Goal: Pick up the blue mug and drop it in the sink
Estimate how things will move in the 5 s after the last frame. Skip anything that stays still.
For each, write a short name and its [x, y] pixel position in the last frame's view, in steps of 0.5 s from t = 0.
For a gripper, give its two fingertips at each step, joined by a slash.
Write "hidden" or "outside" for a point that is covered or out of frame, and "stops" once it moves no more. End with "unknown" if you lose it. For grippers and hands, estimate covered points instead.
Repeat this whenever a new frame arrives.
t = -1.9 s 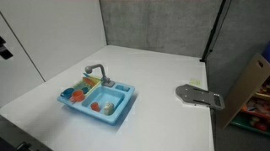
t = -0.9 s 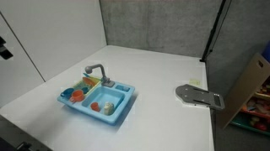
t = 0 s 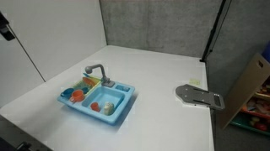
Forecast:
gripper: [10, 40]/outside [25, 40]/[9, 37] [45, 52]/[31, 49] [49, 55]/[35, 51] [52, 61]/[38, 57] [59, 68]/[46, 64] [65, 77]/[52, 73] [72, 79]/[60, 76] [72, 79]/[59, 76] [68, 81]/[55, 78] [66, 84]/[53, 82]

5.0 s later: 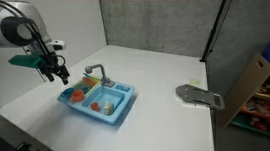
blue mug: [67, 93] [67, 93] [67, 93] [67, 93] [67, 93] [67, 93] [68, 92] [69, 90] [69, 87] [69, 83] [71, 81]
gripper: [66, 84]/[53, 82] [68, 86]/[56, 83] [68, 88]/[56, 85] [68, 90]/[56, 87] [69, 91]/[57, 88] [69, 92]/[58, 89] [68, 92]/[62, 91] [67, 89]/[66, 89] [68, 86]/[67, 86] [67, 82]/[66, 82] [68, 80]/[67, 80]

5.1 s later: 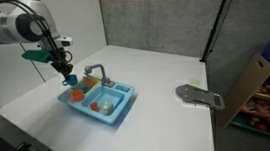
blue mug: [71, 81] [76, 83] [80, 86] [83, 89] [88, 90] [91, 90] [94, 90] [96, 90] [97, 89] [101, 86] [105, 80]
gripper: [68, 80]/[68, 79] [74, 81]/[73, 80] [78, 85]/[78, 85] [80, 88]/[80, 88] [85, 88]/[85, 88] [91, 89]/[90, 88] [94, 88]/[93, 87] [94, 88]/[93, 87] [94, 88]/[94, 87] [100, 83]/[99, 83] [103, 78]/[103, 77]

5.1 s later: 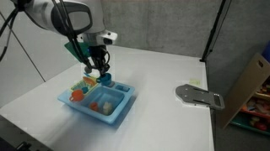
blue mug: [105, 80] [107, 81] [108, 85] [110, 91] [108, 98] [105, 103] stops
gripper: [103, 77]/[103, 77] [105, 79]/[105, 79] [107, 83]/[107, 83] [108, 85]/[108, 84] [111, 87]/[106, 81] [115, 88]/[108, 80] [117, 88]/[110, 80] [118, 86]/[110, 78] [114, 84]/[104, 76] [109, 82]/[95, 75] [105, 81]/[91, 75]

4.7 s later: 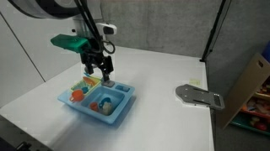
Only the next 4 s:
gripper: [106, 81]/[92, 75] [105, 81]/[91, 75] [104, 78]/[90, 72] [98, 71]/[83, 66] [84, 68]/[67, 63] [71, 65]/[52, 59] [62, 59]/[41, 53] [60, 56]/[39, 50] [60, 56]/[39, 51]

